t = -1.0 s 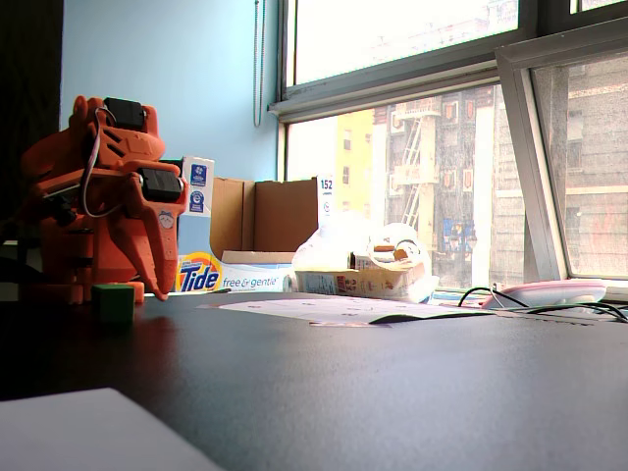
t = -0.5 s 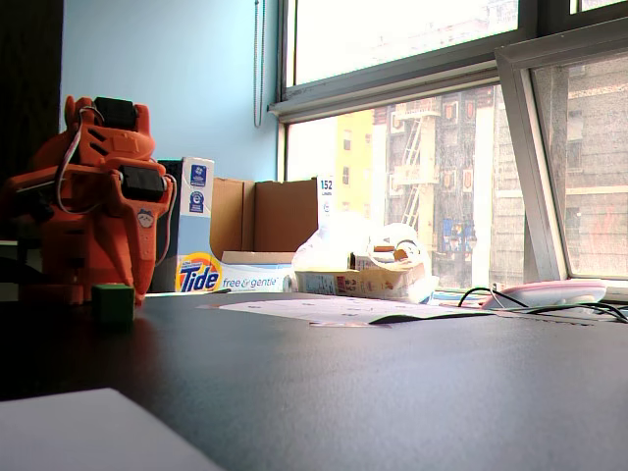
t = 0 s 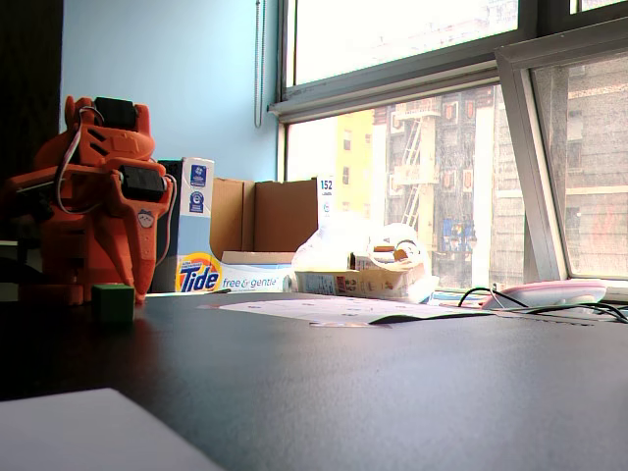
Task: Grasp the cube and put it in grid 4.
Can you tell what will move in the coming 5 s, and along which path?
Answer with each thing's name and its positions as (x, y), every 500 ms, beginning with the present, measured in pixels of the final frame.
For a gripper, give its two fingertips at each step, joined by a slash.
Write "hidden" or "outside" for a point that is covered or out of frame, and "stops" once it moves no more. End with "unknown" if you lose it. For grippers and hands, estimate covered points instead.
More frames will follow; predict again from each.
green cube: (113, 304) (113, 304) (113, 304) (113, 304) (113, 304) (113, 304) (113, 304) (113, 304) (112, 300) (153, 251) (241, 198)
orange robot gripper: (139, 304)/(141, 297) (139, 304)/(141, 297) (139, 304)/(141, 297) (140, 276)/(152, 257) (141, 248)/(162, 216) (135, 247)/(154, 217) (124, 266)/(135, 245) (112, 284)/(116, 273) (107, 294)/(107, 288) (145, 247)/(150, 238) (228, 194)/(245, 185)

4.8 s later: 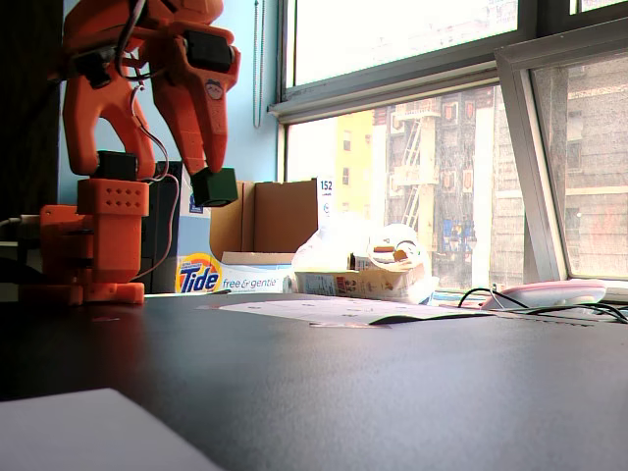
green cube: (214, 187) (281, 215) (348, 243) (388, 268) (390, 291) stops
orange robot gripper: (202, 184)/(216, 172) (268, 210)/(288, 205) (333, 236)/(360, 237) (372, 257)/(406, 261) (369, 269)/(414, 273) (373, 205)/(425, 196) (279, 152)/(307, 141) (181, 129)/(183, 120) (168, 197)/(169, 189) (154, 264)/(156, 258) (149, 291)/(150, 286)

